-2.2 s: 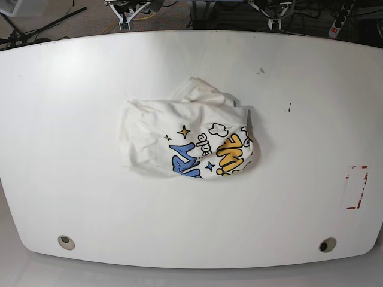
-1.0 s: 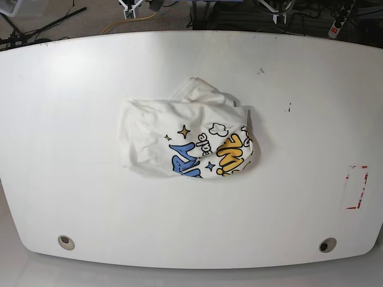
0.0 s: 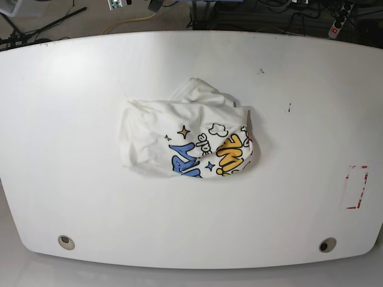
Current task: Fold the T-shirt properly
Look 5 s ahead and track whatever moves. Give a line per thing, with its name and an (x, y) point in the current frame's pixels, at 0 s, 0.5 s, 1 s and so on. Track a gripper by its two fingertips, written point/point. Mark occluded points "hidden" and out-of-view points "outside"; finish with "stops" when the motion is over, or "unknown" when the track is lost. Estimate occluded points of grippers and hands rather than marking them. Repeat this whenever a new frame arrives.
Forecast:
robot's left gripper: outside (306, 6)/(295, 6) (318, 40)/(299, 40) (314, 58)/(295, 57) (321, 67)/(302, 64) (322, 72)/(303, 68) (319, 71)/(300, 68) (275, 75)/(257, 68) (227, 95)/(208, 82) (201, 88)/(185, 72) (194, 100)/(182, 89)
robot's right gripper: outside (139, 8)/(123, 12) (140, 55)/(123, 58) (149, 91)/(127, 92) (129, 138)/(109, 134) (130, 139)/(113, 131) (137, 134)/(126, 129) (131, 140)/(130, 140) stops

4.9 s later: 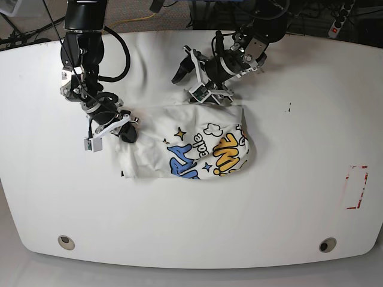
white printed T-shirt: (184, 138) (183, 141) (173, 149) (157, 164) (154, 157) (155, 154) (157, 156) (164, 168) (164, 204) (183, 238) (178, 228)
robot's left gripper: (193, 99)/(178, 83) (199, 100)/(198, 99) (268, 106)/(267, 106) (306, 138)/(306, 138) (228, 124)/(211, 107) (188, 123)/(172, 109) (178, 120)/(174, 117) (209, 134)/(207, 133) (237, 173)/(236, 172) (264, 239)/(262, 238) (265, 226)/(263, 224)
robot's right gripper: (132, 141)/(131, 141) (131, 140)/(130, 140) (121, 153)/(120, 153) (107, 202)/(106, 202) (111, 183)/(110, 183) (111, 174)/(110, 174) (112, 173)/(111, 173) (104, 197)/(103, 197) (95, 238)/(94, 238) outside (101, 249)/(100, 248)

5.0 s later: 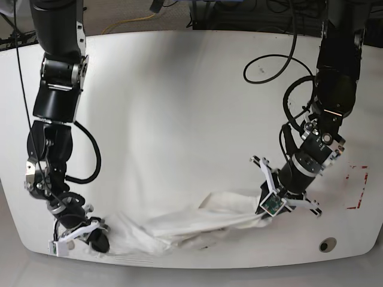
white printed T-shirt: (178, 228) (182, 189) (185, 150) (189, 129) (191, 125) (191, 125) (191, 125) (191, 125) (199, 126) (206, 152) (212, 190)
robot's left gripper: (265, 226)/(263, 224) (255, 143)/(253, 142) (267, 111)/(265, 110) (278, 101)/(277, 100) (278, 101)/(276, 100) (277, 98)/(276, 97) (277, 98)/(276, 97) (284, 102)/(282, 101) (296, 128)/(295, 127) (314, 172)/(312, 171) (347, 226)/(345, 226)
robot's right gripper: (101, 249)/(100, 248) (107, 172)/(106, 172) (117, 128)/(116, 128) (123, 118)/(110, 114) (142, 93)/(125, 87) (135, 95)/(120, 87) (138, 101)/(126, 93) (126, 107)/(126, 107) (106, 155)/(105, 154) (76, 205)/(75, 204) (55, 268)/(54, 267)

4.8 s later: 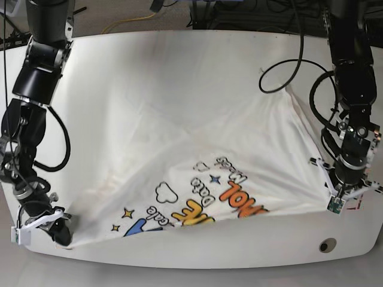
white printed T-shirt: (209, 171) (215, 219) (213, 232) (199, 192) (186, 152) (190, 130) (196, 119) (199, 113) stops
robot's left gripper: (335, 204)/(333, 204) (379, 256)/(377, 255) (362, 231)/(360, 231) (336, 177)/(334, 176) (317, 124)/(315, 123) (336, 108)/(335, 107) (347, 110)/(346, 108) (353, 110)/(352, 109) stops
robot's right gripper: (65, 243)/(64, 243) outside (59, 254)/(58, 253) (71, 178)/(71, 178) (74, 125)/(74, 125) (78, 97)/(77, 97) (81, 89)/(80, 89) (92, 95)/(74, 88) (111, 143)/(92, 138) (147, 154)/(129, 149) (172, 148)/(153, 146)

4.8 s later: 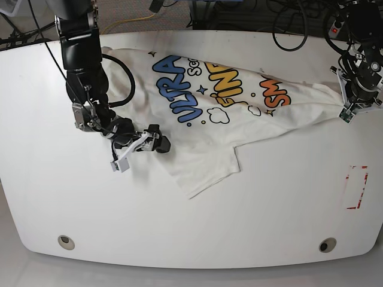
white printed T-shirt: (199, 109) (194, 111) (192, 121) (199, 178) (205, 238) (201, 206) (200, 177) (201, 155) (202, 133) (202, 129) (202, 129)
robot's left gripper: (352, 111)/(351, 110) (353, 114)/(352, 113) (341, 132)/(340, 131) (336, 203)/(334, 202) (372, 277)/(370, 276) (341, 225)/(340, 224) (316, 136)/(315, 135) (314, 104)/(313, 102) (321, 92)/(314, 85) (348, 114)/(335, 105) (362, 120)/(348, 113)
robot's right gripper: (164, 149)/(145, 146) (168, 145)/(161, 145) (134, 165)/(133, 165) (99, 244)/(98, 244) outside (75, 230)/(74, 230) (92, 145)/(91, 146) (101, 108)/(99, 109) (106, 92)/(87, 94) (95, 138)/(78, 135) (89, 165)/(74, 159)

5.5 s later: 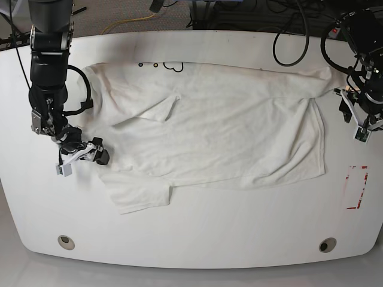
white printed T-shirt: (202, 129) (202, 129) (202, 129) (202, 129) (204, 129) (205, 129) (210, 147) (213, 205) (208, 237) (205, 202) (203, 181)
robot's left gripper: (366, 133)/(350, 125) (372, 153)/(348, 150) (350, 157)/(329, 158) (331, 153)/(311, 154) (320, 161)/(307, 162) (315, 161)/(314, 161) (334, 177)/(333, 177) (355, 242)/(355, 242) outside (362, 249)/(361, 249) (341, 174)/(340, 174)
robot's right gripper: (104, 159)/(89, 154) (108, 153)/(107, 153) (108, 154)/(107, 153) (109, 154)/(108, 153) (109, 154)/(108, 153) (113, 159)/(112, 159) (101, 189)/(99, 188) (69, 255)/(68, 255) outside (60, 241)/(59, 241) (70, 173)/(69, 173)

